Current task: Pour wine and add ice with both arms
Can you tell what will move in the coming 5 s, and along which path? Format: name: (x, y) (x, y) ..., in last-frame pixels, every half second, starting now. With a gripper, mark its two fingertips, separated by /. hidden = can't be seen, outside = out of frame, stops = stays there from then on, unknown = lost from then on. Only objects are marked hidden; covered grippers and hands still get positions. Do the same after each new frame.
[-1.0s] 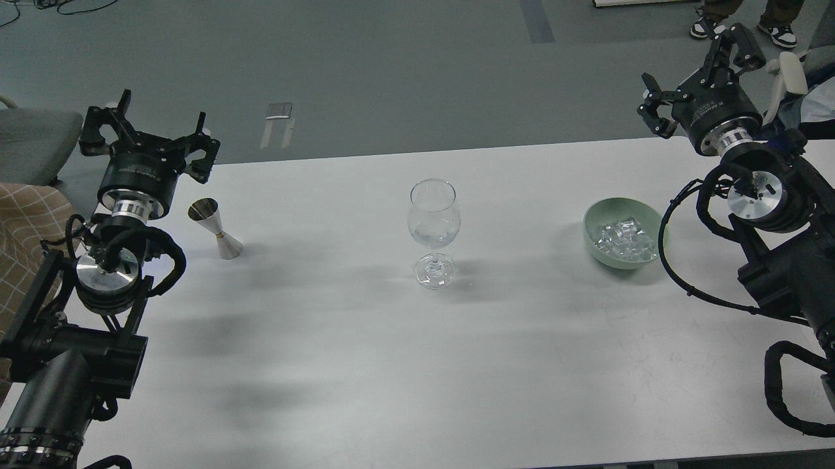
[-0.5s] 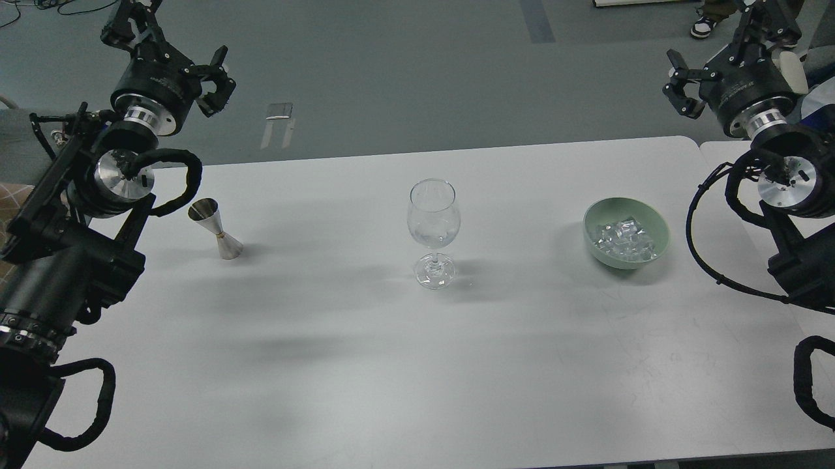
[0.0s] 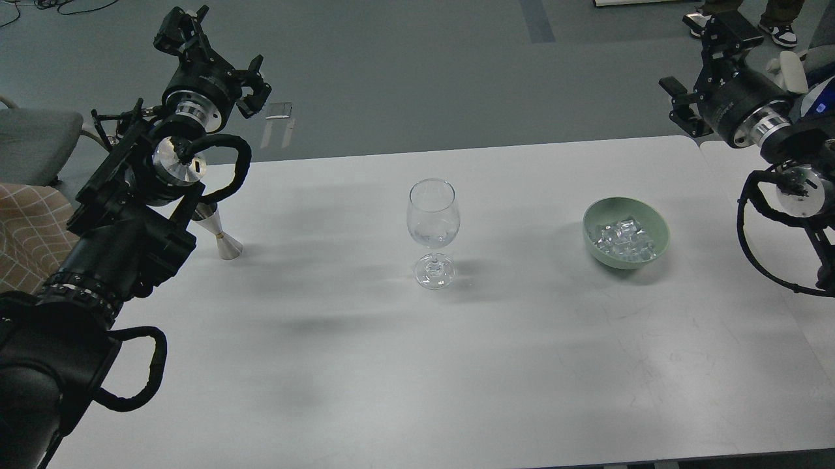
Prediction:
clear ice cube: (625, 231) (625, 231) (625, 231) (625, 231) (625, 231) (625, 231) (625, 230) (626, 229) (626, 228) (634, 209) (633, 164)
robot's left gripper: (203, 10)/(255, 55) (218, 1)/(269, 48) (213, 1)/(267, 47) (221, 0)/(276, 45) (223, 13)/(277, 56) (219, 20)/(273, 63) (220, 21)/(274, 63) (213, 22)/(268, 64) stops
robot's right gripper: (692, 19)/(667, 79) (681, 13)/(700, 56) (624, 106)/(671, 107) (639, 193)/(681, 187) (629, 221)/(664, 216) (619, 231)/(649, 225) (616, 232)/(645, 226) (613, 232)/(637, 228) (623, 232)/(633, 230) (622, 226)/(629, 224) (634, 164)/(644, 163)

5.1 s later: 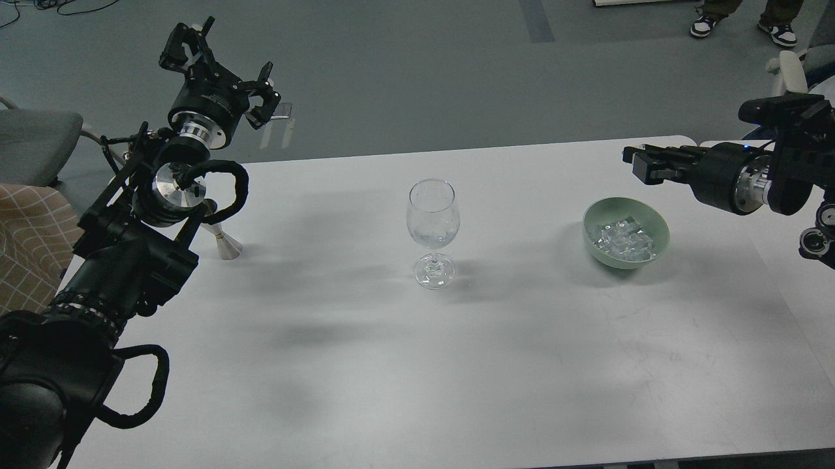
clear ice cube: (633, 152) (556, 144) (471, 143) (439, 159) (436, 164) (434, 217) (433, 233) stops
robot's left gripper: (209, 21)/(264, 63) (195, 17)/(252, 59) (187, 12)/(244, 55) (188, 14)/(246, 56) (183, 13)/(241, 55) (183, 13)/(242, 55) (182, 12)/(240, 54) (183, 12)/(241, 54) (173, 7)/(233, 50) (172, 0)/(234, 42) (166, 3)/(228, 44)
robot's right gripper: (626, 156)/(635, 154) (539, 137)/(546, 135) (454, 148)/(461, 145) (433, 168)/(441, 166) (425, 171)/(437, 167) (425, 176)/(445, 169) (415, 167)/(458, 153) outside/(514, 24) outside outside outside/(575, 15)

